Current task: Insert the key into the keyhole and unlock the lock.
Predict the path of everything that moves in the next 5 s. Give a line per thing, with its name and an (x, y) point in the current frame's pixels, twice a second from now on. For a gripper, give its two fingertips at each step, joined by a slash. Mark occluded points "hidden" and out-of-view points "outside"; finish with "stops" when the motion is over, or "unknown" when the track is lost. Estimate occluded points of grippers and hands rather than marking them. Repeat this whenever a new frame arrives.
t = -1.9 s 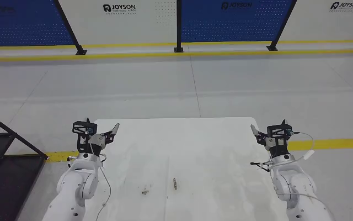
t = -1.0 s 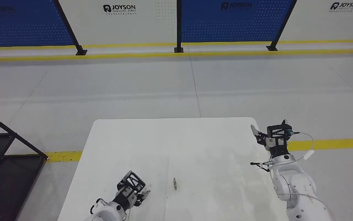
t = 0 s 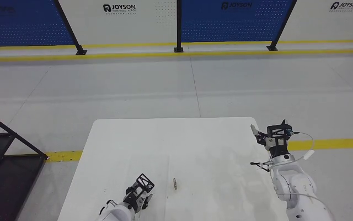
robot's left gripper: (136, 181)/(154, 198) (143, 185)/(152, 195) (143, 186)/(151, 194) (144, 187)/(150, 193) (145, 188)/(148, 191) (146, 189)/(146, 189) (144, 183)/(144, 183) (137, 179)/(137, 180) stops
robot's right gripper: (250, 126)/(285, 122) (250, 126)/(285, 122) (250, 126)/(285, 122) (250, 126)/(285, 122) (250, 126)/(285, 122) (250, 126)/(285, 122) (248, 127)/(283, 122) (209, 161)/(234, 141) (178, 193)/(193, 164) (170, 199)/(187, 170) (166, 196)/(182, 172)

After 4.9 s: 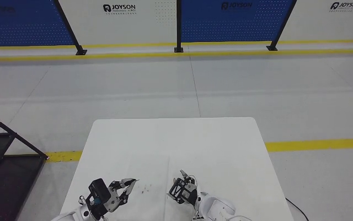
small silver key: (135, 181) (135, 181) (135, 180) (136, 179) (140, 177) (147, 173) (154, 168) (159, 161) (164, 159) stops
brass padlock: (175, 184) (175, 184) (179, 181) (183, 178) (184, 174) (180, 168) (176, 163) (178, 156) (179, 155) (178, 155) (174, 156)
robot's left gripper: (137, 180)/(137, 180) (137, 180)/(137, 180) (137, 180)/(137, 180) (137, 180)/(137, 180) (144, 175)/(144, 175) (148, 170)/(148, 170) (149, 167)/(149, 167) (152, 160)/(152, 160) (158, 156)/(158, 157) stops
robot's right gripper: (166, 196)/(183, 170) (169, 186)/(174, 179) (175, 176)/(175, 175) (184, 175)/(185, 174) (176, 172)/(177, 171) (173, 163)/(173, 162) (175, 161)/(175, 160) (177, 152)/(177, 152) (178, 152)/(178, 152) (176, 152)/(176, 152) (173, 153)/(173, 153)

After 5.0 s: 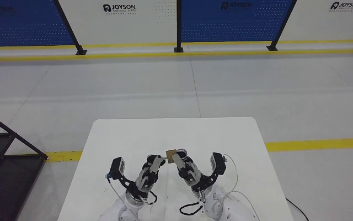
robot's left gripper: (160, 156)/(160, 156) (159, 149)/(160, 167) (160, 152)/(160, 163) (162, 154)/(162, 162) (163, 157)/(163, 158) (165, 158)/(165, 158) (165, 161)/(165, 161) (165, 161)/(166, 162) (165, 162)/(166, 168) stops

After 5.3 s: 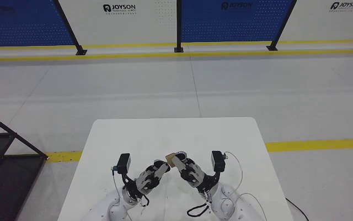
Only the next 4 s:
small silver key: (167, 164) (167, 164) (167, 162) (166, 161) (166, 159) (168, 157) (168, 158) (160, 172) (154, 182)
brass padlock: (174, 159) (174, 158) (174, 158) (174, 157) (174, 156) (175, 154) (173, 154) (164, 167) (159, 176)
robot's left gripper: (167, 162)/(167, 165) (167, 162)/(168, 162) (167, 160)/(167, 160) (167, 159)/(167, 159) (166, 157)/(166, 158) (160, 153)/(169, 163) (127, 152)/(141, 180) (114, 151)/(127, 175) (114, 151)/(127, 175)
robot's right gripper: (172, 156)/(172, 156) (171, 156)/(171, 156) (172, 156)/(172, 155) (171, 156)/(171, 155) (171, 155)/(171, 154) (173, 152)/(174, 152) (169, 153)/(169, 153) (158, 170)/(159, 170) (152, 182)/(154, 180)

